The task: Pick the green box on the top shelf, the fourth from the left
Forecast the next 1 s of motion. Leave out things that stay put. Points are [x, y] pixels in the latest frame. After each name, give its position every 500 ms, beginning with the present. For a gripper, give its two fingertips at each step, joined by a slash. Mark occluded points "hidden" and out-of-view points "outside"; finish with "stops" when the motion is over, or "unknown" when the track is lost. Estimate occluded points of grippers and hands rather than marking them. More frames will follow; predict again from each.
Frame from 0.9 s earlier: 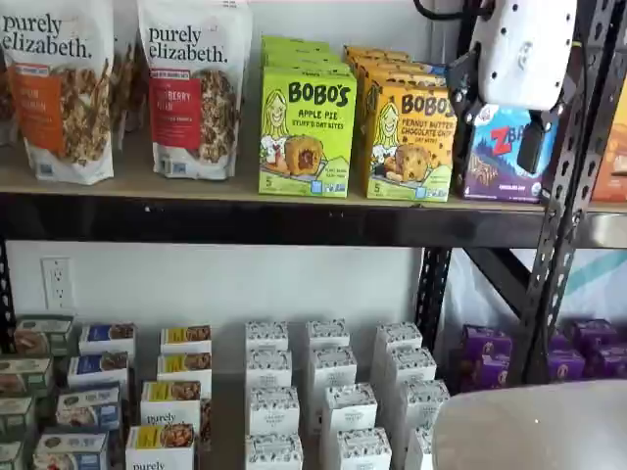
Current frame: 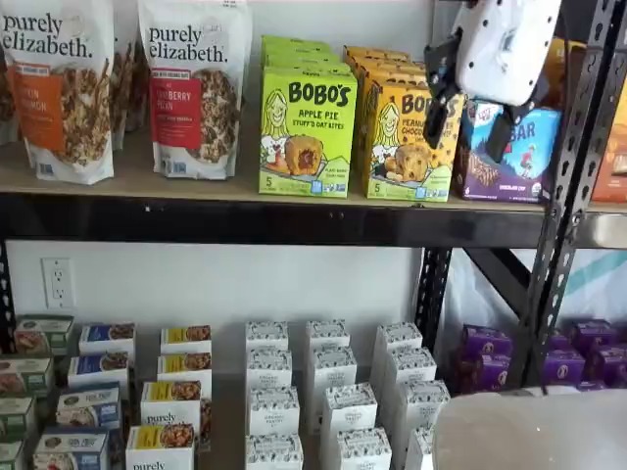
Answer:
robot gripper: [431, 147]/[494, 162] [391, 124]/[454, 136] [343, 99]/[405, 112]

